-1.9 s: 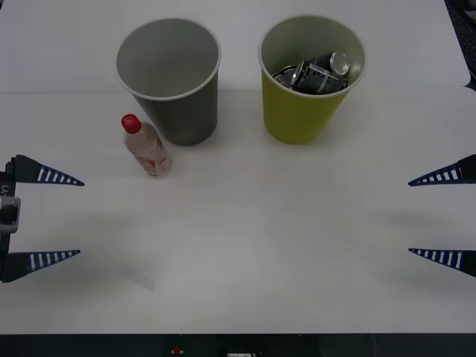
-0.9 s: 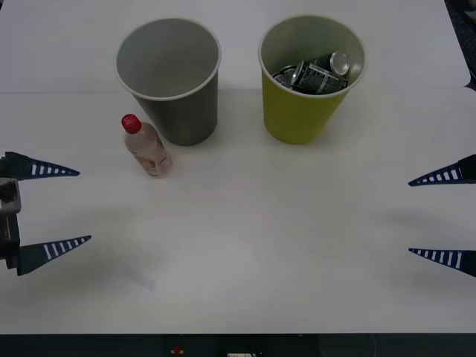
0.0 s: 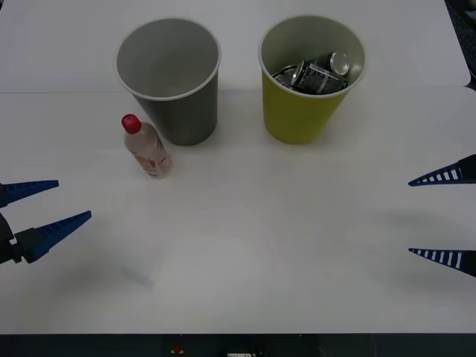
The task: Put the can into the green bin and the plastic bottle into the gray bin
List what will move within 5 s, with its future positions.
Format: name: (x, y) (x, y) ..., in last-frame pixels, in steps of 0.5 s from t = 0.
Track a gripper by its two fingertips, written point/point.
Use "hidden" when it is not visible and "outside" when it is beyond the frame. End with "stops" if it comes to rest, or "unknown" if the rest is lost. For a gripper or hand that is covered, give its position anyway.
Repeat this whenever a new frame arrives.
plastic bottle with red cap: (147, 147) (147, 147) (147, 147) (147, 147) (147, 147) (149, 146) (151, 145) (153, 144) (155, 145) (157, 143) (143, 144)
robot's left gripper: (86, 215)/(56, 186) (85, 220)/(55, 199) (83, 221)/(55, 202) (98, 215)/(66, 199) (128, 199)/(94, 184) (150, 181)/(117, 167) (168, 170)/(135, 156) (178, 157)/(146, 145) (186, 148)/(154, 138) (174, 144)/(165, 142) (165, 149)/(157, 146)

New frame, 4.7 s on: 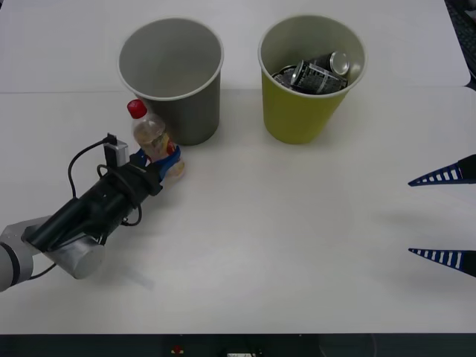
plastic bottle with red cap: (157, 142) (136, 145) (115, 148) (96, 146) (81, 131) (73, 101) (79, 65) (114, 38) (148, 21) (168, 17) (175, 56)
robot's left gripper: (173, 145)/(165, 142) (158, 151)/(150, 148) (135, 159)/(129, 155) (118, 160)/(113, 154) (101, 150)/(97, 144) (96, 124)/(91, 118) (95, 87)/(89, 83) (133, 60)/(125, 55) (163, 35)/(155, 30) (176, 31)/(167, 25) (195, 40)/(160, 16)

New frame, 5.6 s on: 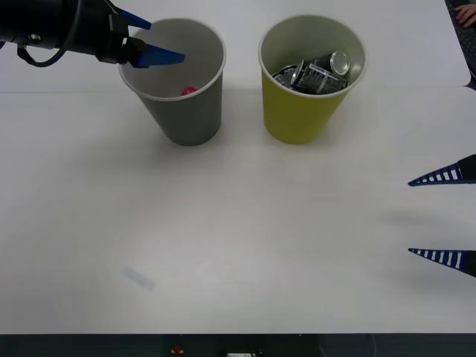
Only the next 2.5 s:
plastic bottle with red cap: (182, 106) (188, 92) stops
robot's left gripper: (174, 57)/(144, 27) (138, 95)/(116, 53) (102, 143)/(87, 92) (74, 185)/(67, 126) (56, 223)/(58, 162) (55, 254)/(63, 190)

